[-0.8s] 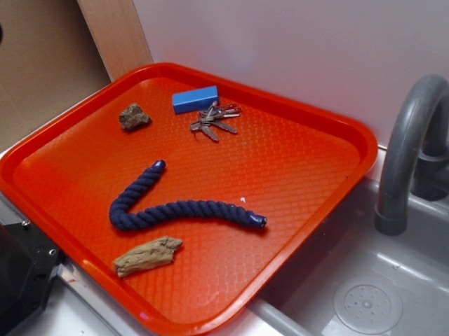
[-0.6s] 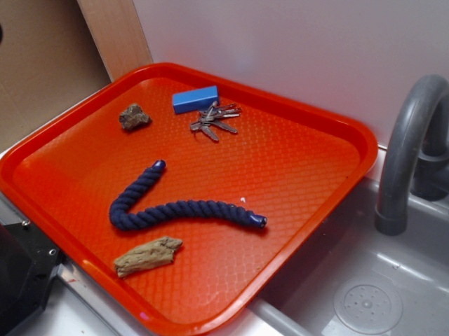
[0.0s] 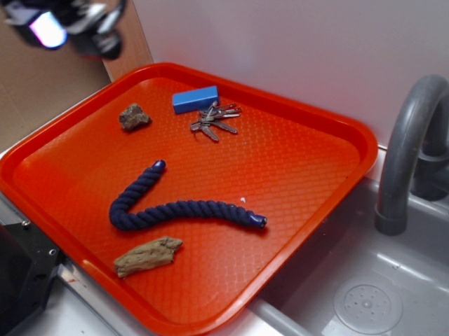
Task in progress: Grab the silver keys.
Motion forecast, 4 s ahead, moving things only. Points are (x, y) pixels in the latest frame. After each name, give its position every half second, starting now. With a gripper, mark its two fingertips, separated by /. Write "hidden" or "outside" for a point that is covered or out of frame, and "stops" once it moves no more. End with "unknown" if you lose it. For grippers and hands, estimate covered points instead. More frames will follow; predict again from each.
silver keys: (214, 120) (214, 120) (214, 120) (214, 120) (214, 120) (214, 120) (214, 120) (174, 92) (133, 63)
robot's right gripper: (71, 45)/(115, 51) (201, 62)/(251, 67) (222, 83)/(268, 95) (195, 64)/(241, 75) (188, 80)/(234, 90) (192, 98)/(236, 107) (201, 116)/(220, 121) (200, 98)/(214, 101) (110, 20)/(118, 22)

